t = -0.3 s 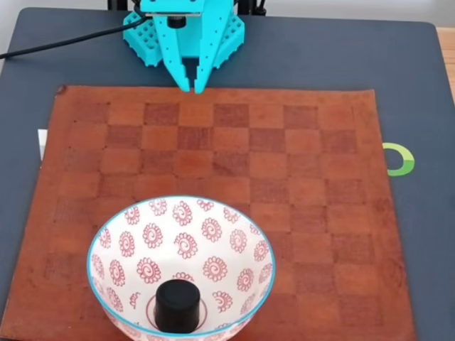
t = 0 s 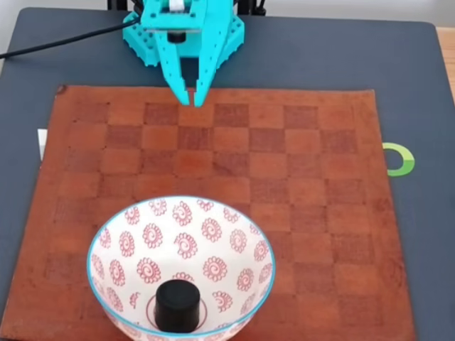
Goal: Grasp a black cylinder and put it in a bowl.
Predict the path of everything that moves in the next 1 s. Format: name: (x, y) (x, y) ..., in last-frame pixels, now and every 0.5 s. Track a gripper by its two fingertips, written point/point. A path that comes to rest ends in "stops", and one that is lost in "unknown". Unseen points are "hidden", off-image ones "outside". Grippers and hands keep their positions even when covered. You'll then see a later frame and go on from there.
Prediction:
gripper: (187, 104)/(197, 107) (196, 116)/(206, 117) (202, 128)/(212, 129)

